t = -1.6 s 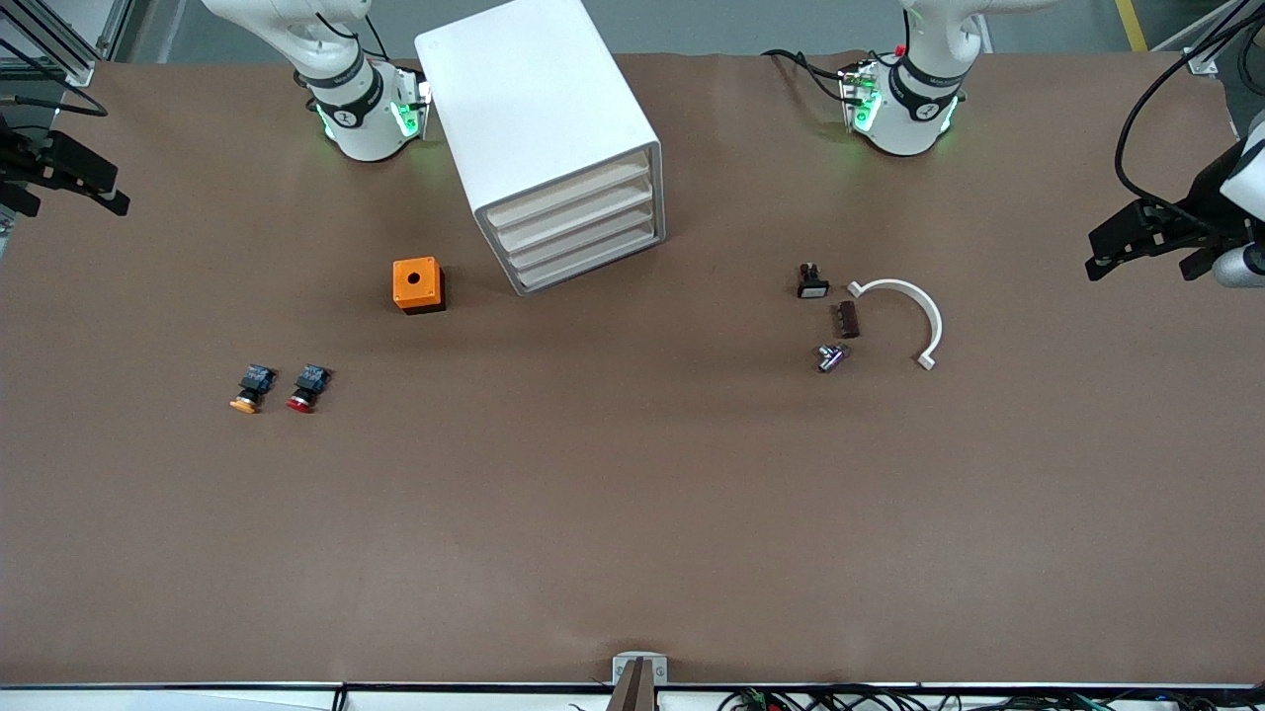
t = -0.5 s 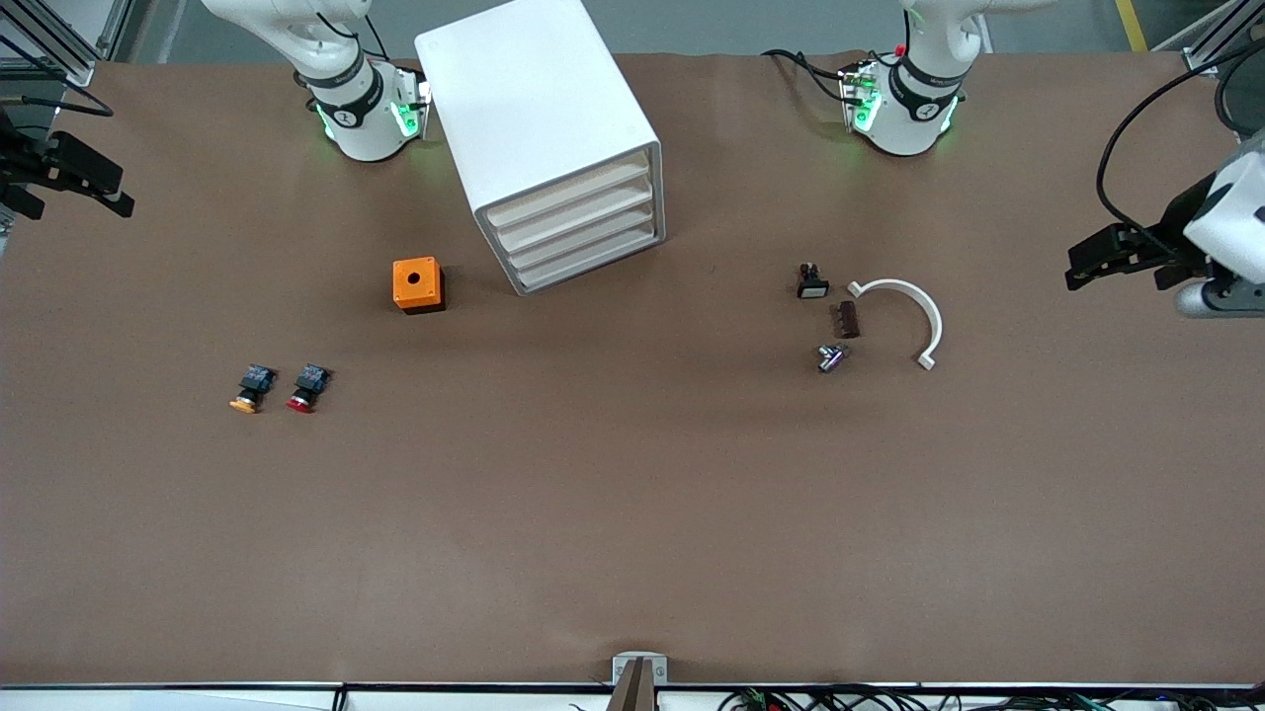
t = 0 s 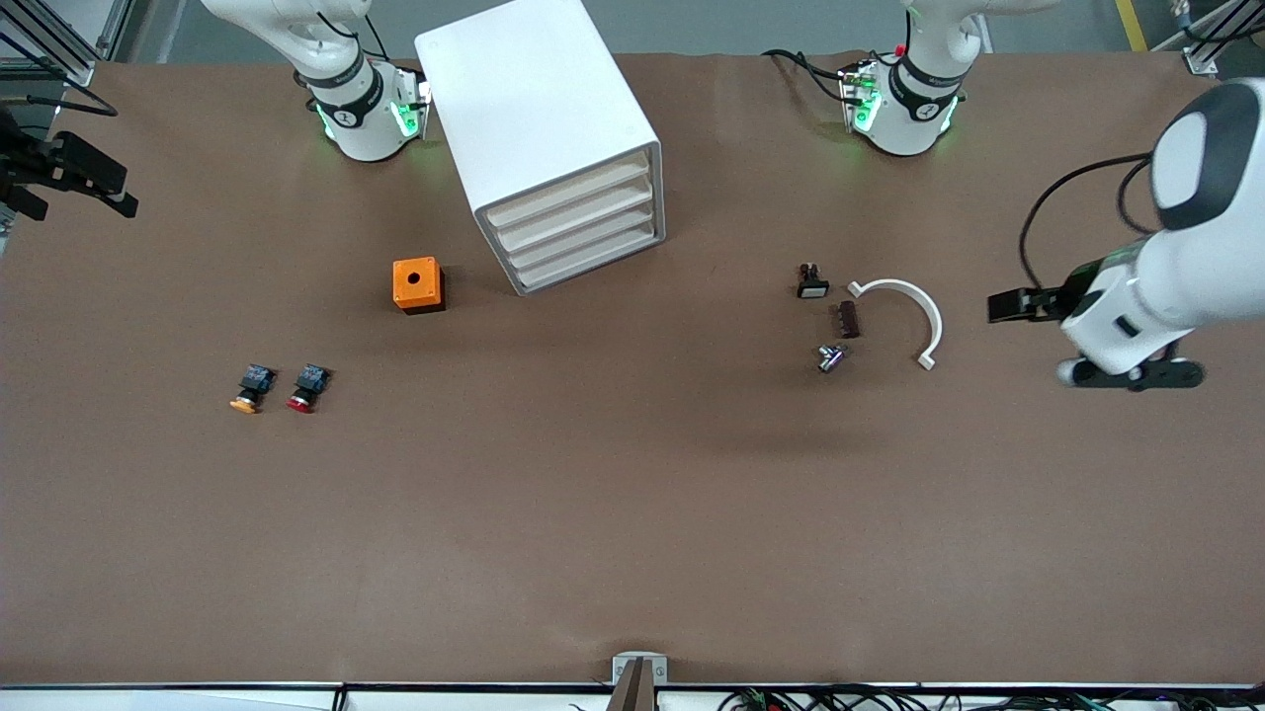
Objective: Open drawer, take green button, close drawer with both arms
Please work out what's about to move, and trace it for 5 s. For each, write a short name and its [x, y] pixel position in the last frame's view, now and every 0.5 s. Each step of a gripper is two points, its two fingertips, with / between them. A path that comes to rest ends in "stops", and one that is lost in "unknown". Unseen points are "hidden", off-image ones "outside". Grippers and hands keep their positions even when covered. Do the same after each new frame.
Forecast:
robot's left gripper: [993, 315]/[1064, 315] [899, 372]/[958, 365] [807, 408]/[853, 382] [737, 401]/[777, 363] [701, 387]/[725, 336] [686, 339]/[702, 287] [675, 309]/[681, 263] [650, 282]/[651, 243] [633, 252]/[634, 227] [627, 231]/[627, 210] [630, 209]/[630, 196]
robot's right gripper: [48, 213]/[132, 210] [44, 214]/[128, 209] [50, 215]/[133, 210] [49, 215]/[132, 209] [43, 214]/[126, 210] [49, 214]/[130, 210] [55, 213]/[136, 210] [54, 211]/[136, 207] [89, 237]/[165, 234] [103, 282]/[174, 283] [102, 275]/[172, 286]

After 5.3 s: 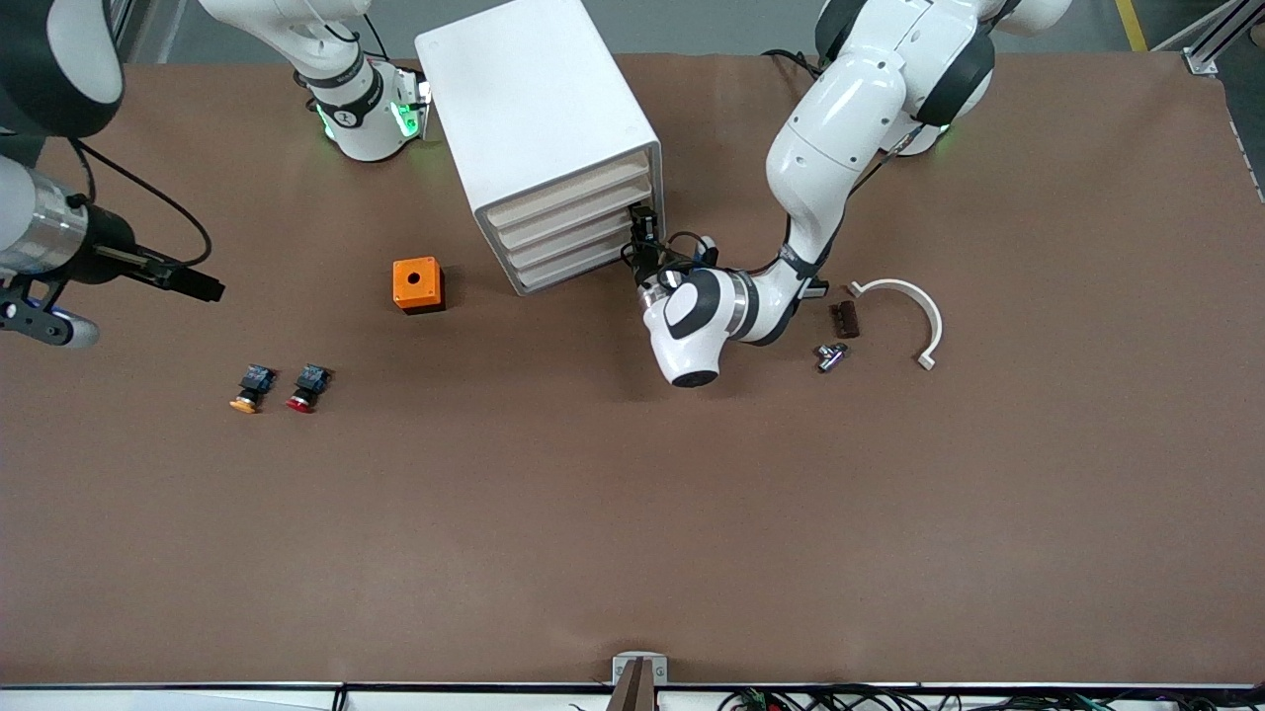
white drawer: [557, 192] [566, 209] [579, 235] [592, 259] [598, 273] stops
green push button: hidden hidden [619, 247] [626, 261] [634, 275] stops
robot's left gripper: [631, 207]/[631, 199] [636, 216]/[636, 210] [657, 255]/[657, 249] [671, 284]/[672, 277] [680, 302]/[681, 292] [679, 329]/[687, 296] [682, 362]/[703, 314] [703, 387]/[735, 339] [717, 418]/[755, 377] [738, 434]/[780, 397] [736, 443]/[782, 411]
robot's right gripper: [152, 266]/[217, 292] [213, 255]/[267, 295] [283, 249]/[332, 295] [440, 235]/[482, 281] [550, 228]/[583, 275] [600, 243]/[630, 285] [613, 253]/[643, 294] [620, 257]/[648, 297] [625, 250]/[654, 290] [631, 261]/[650, 287] [636, 272]/[649, 289]

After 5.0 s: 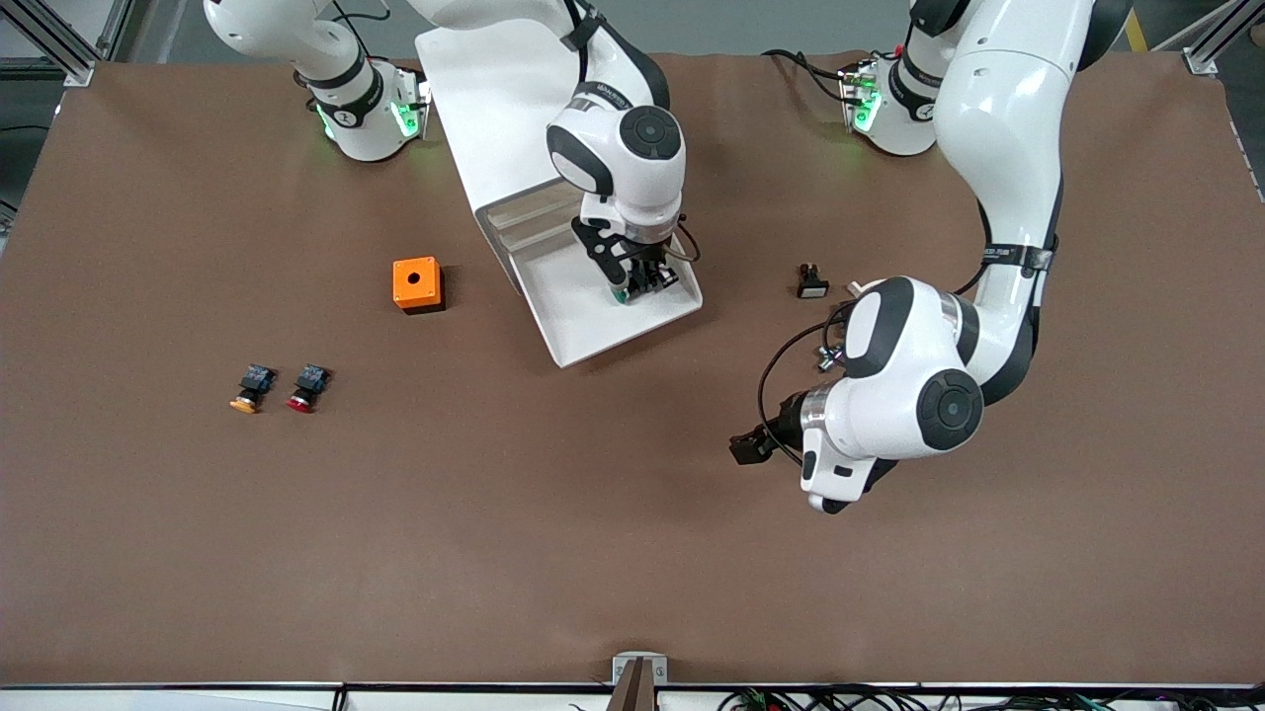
white drawer: [599, 275] [599, 275] [599, 275] [599, 275] [599, 275] [599, 275] [595, 269] [587, 253] [578, 234] [568, 214] [561, 199]
green push button: [635, 280] [588, 309] [462, 348] [391, 381] [357, 390] [341, 389] [340, 389] [344, 389] stops
robot's left gripper: [736, 443]/[782, 410] [726, 444]/[774, 411] [696, 432]/[742, 399] [675, 412]/[721, 382] [660, 392]/[706, 365] [634, 369]/[682, 345] [617, 351]/[665, 331] [599, 332]/[648, 315] [589, 316]/[638, 301] [573, 293]/[621, 278] [566, 278]/[614, 263]
robot's right gripper: [637, 270]/[650, 288] [577, 302]/[595, 319] [450, 321]/[475, 333] [383, 369]/[407, 373] [352, 375]/[374, 378] [329, 376]/[352, 379] [334, 377]/[355, 380] [336, 378]/[357, 382] [338, 377]/[359, 381] [321, 373]/[364, 382] [306, 371]/[356, 381]

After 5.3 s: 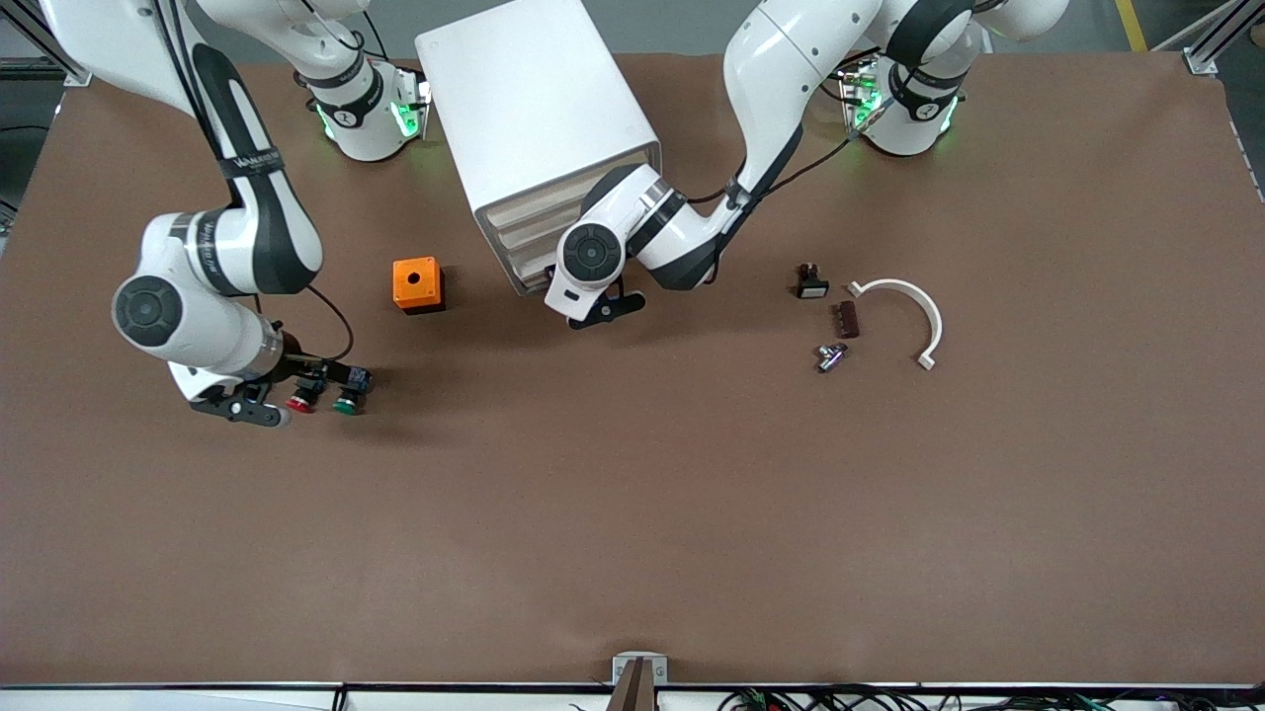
robot's left gripper: [564, 270]/[611, 255] [559, 262]/[605, 245] [558, 261]/[604, 244] [558, 278]/[605, 259] [586, 323]/[636, 301] [661, 390]/[710, 359] [749, 443]/[792, 404] [792, 463]/[832, 420] [877, 453]/[926, 419] [947, 388]/[1010, 377] [1024, 308]/[1093, 306]
robot's right gripper: [285, 366]/[338, 377] [205, 333]/[269, 343] [100, 283]/[170, 289] [54, 254]/[130, 261] [44, 254]/[120, 262] [17, 260]/[96, 269] outside/[73, 259] outside/[76, 247] [10, 234]/[93, 236] [20, 227]/[102, 228] [20, 224]/[102, 225]

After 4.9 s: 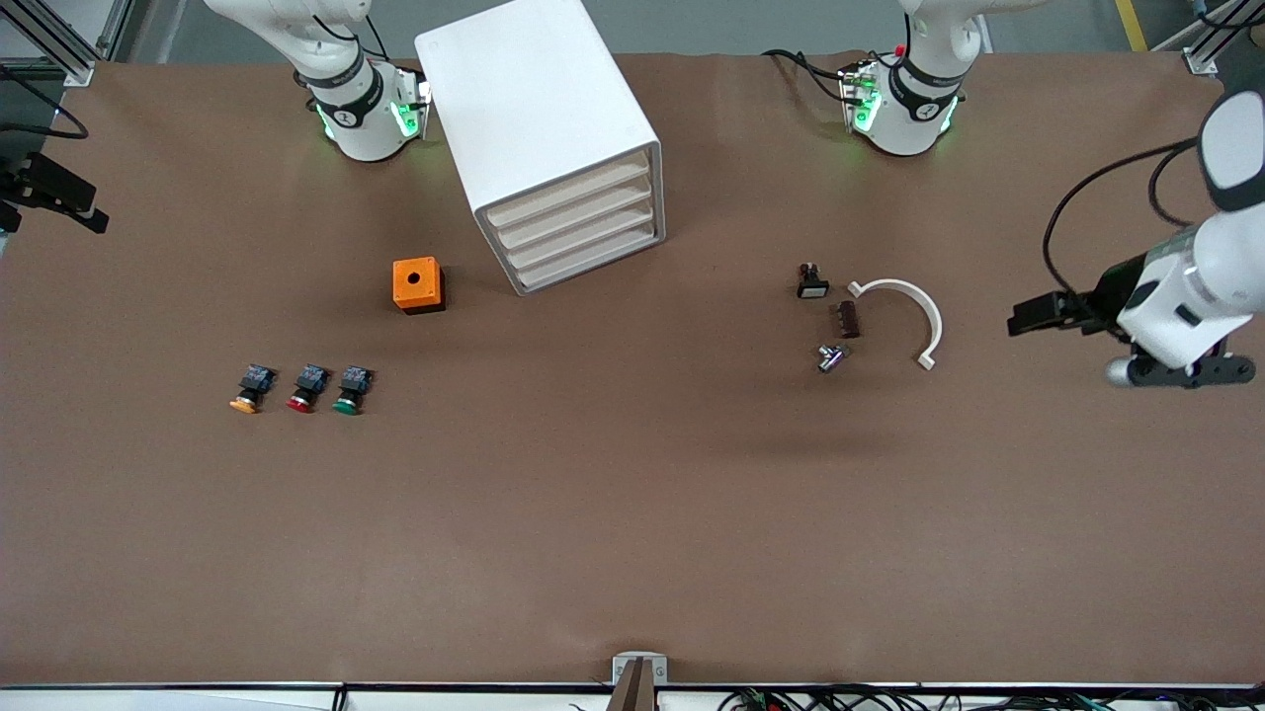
robot's left gripper: [1013, 327]/[1081, 326] [1036, 271]/[1111, 270] [1061, 269]/[1141, 267] [1082, 271]/[1165, 269] [1086, 279]/[1170, 277] [1083, 284]/[1167, 282] [1081, 283]/[1165, 282] [1095, 285]/[1179, 282] [1102, 291]/[1185, 286] stops

